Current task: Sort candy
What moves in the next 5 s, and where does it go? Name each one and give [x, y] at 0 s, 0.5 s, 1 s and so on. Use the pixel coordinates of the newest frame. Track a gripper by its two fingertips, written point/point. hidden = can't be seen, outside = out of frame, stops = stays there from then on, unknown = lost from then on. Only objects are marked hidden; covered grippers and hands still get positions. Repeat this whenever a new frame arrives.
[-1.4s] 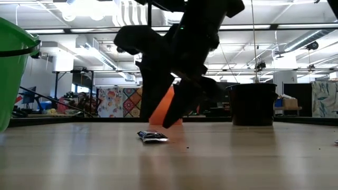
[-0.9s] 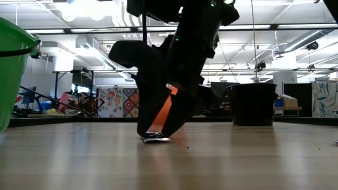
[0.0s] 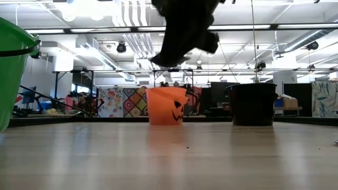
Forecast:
robot's right gripper: [164, 67]/[166, 68] outside outside outside outside outside outside outside outside/[302, 20] outside outside

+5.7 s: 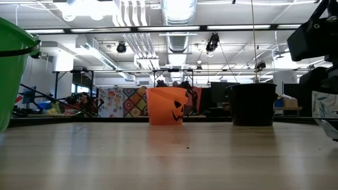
silver candy packet: [330, 129] [215, 3] hidden hidden hidden hidden hidden hidden hidden hidden hidden
robot's right gripper: outside [220, 6]/[221, 8] outside outside outside outside outside outside outside outside outside

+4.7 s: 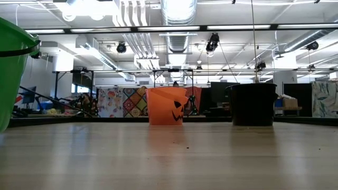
robot's left gripper: outside outside outside [80, 9]/[80, 9] [84, 31]/[84, 31] [85, 44]/[85, 44] stops
robot's right gripper: outside outside outside outside outside/[269, 11] [267, 22]/[264, 32] [267, 50]/[264, 56] [266, 49]/[263, 54] [280, 45]/[270, 49] [286, 40]/[274, 50] [286, 40]/[274, 49]

